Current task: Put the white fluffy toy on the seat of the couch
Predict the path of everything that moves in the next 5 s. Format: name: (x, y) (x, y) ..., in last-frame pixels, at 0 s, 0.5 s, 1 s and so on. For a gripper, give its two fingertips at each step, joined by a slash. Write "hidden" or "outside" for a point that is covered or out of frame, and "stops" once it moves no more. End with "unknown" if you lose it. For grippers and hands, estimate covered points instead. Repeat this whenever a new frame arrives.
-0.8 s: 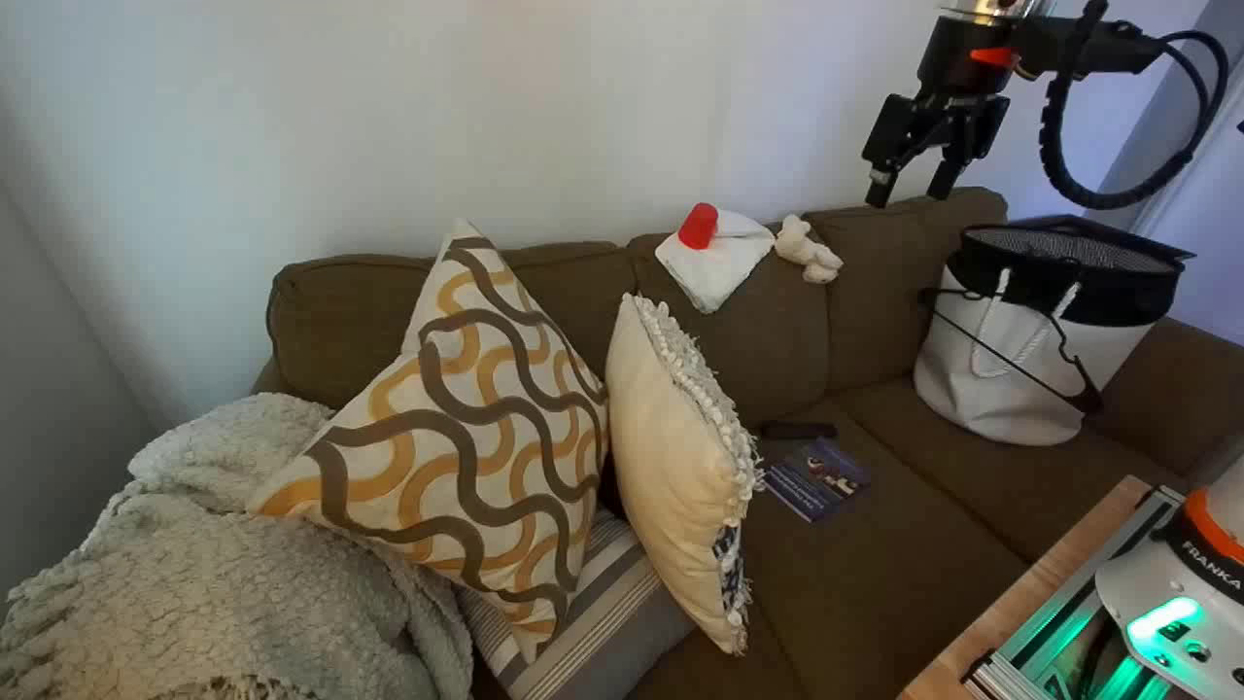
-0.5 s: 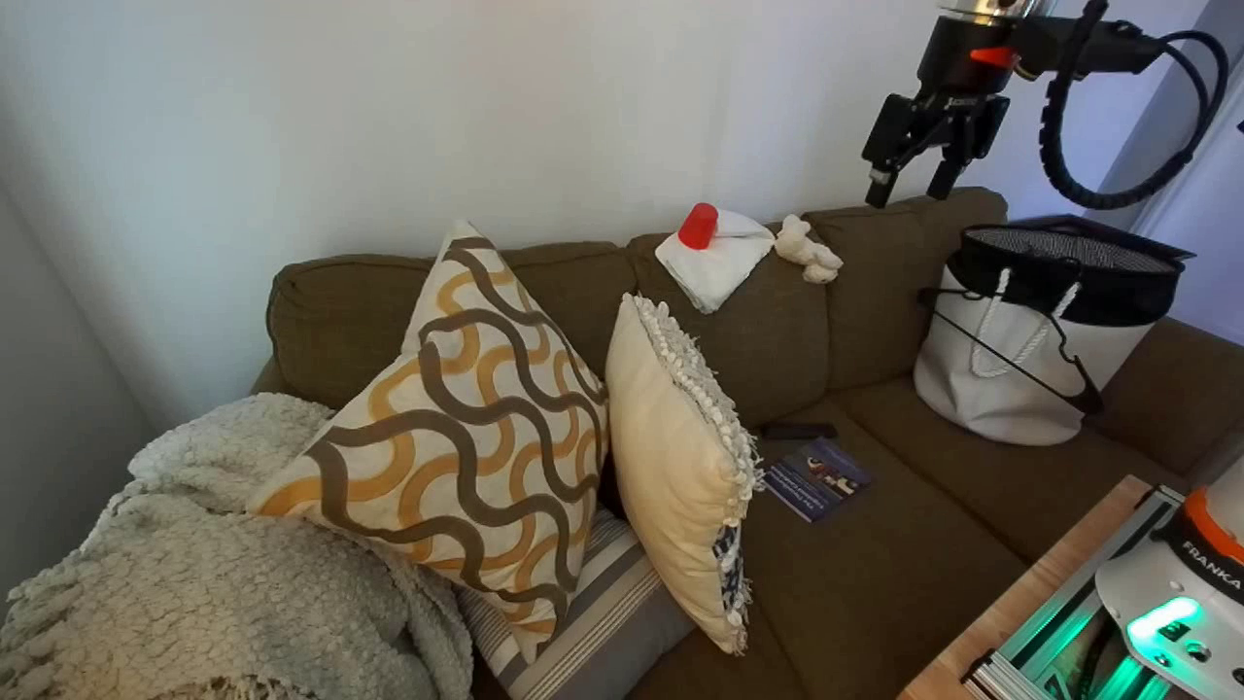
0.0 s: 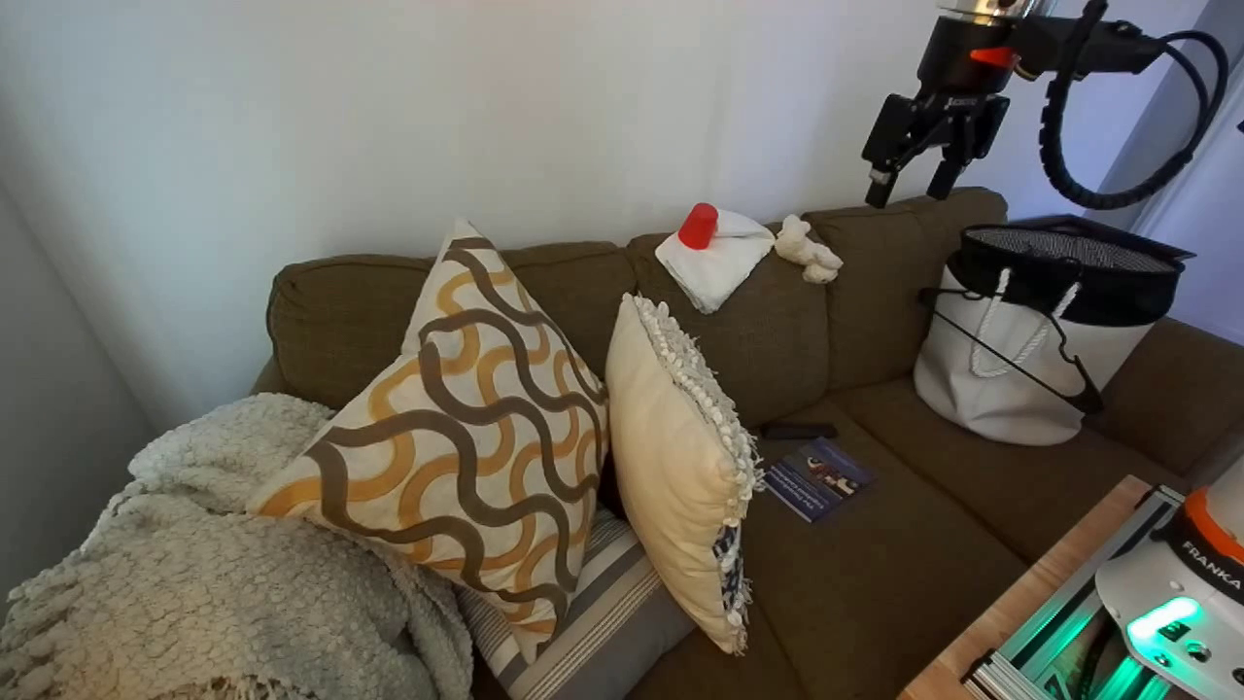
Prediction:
gripper: (934, 197)/(879, 205) (927, 186)/(871, 194) (946, 202)/(888, 206) (945, 204)/(888, 206) (944, 197)/(891, 197) (975, 222)/(920, 220) (997, 227)/(942, 223) (920, 236)/(875, 221) (836, 232)/(802, 213) (815, 223)/(783, 206) (817, 241)/(794, 232)

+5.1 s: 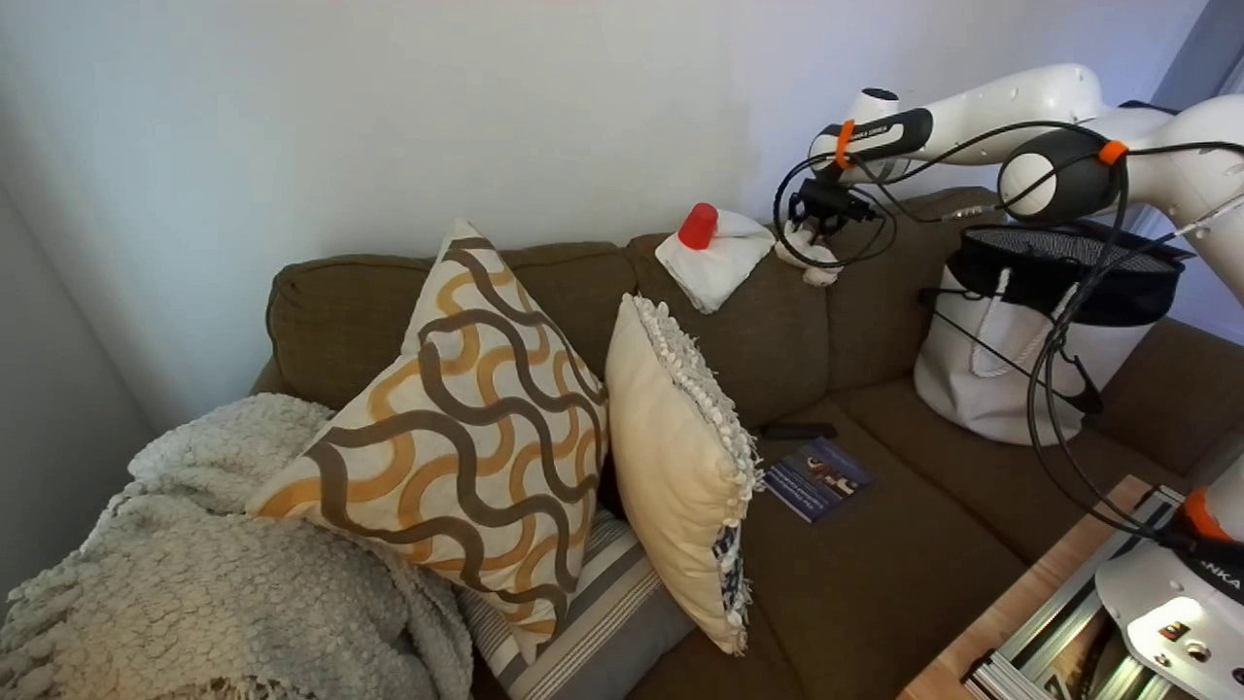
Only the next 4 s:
white fluffy toy: (807, 249) (807, 248) (816, 241) (874, 247) (915, 330) (943, 390) (950, 415) (946, 433) (941, 445)
gripper: (813, 244)/(795, 237) (800, 243)/(794, 241) (815, 222)/(810, 220) (878, 222)/(872, 221) (919, 296)/(912, 296) (956, 372)/(949, 371) (954, 389)/(947, 387) (952, 408)/(945, 407) (950, 409)/(933, 407)

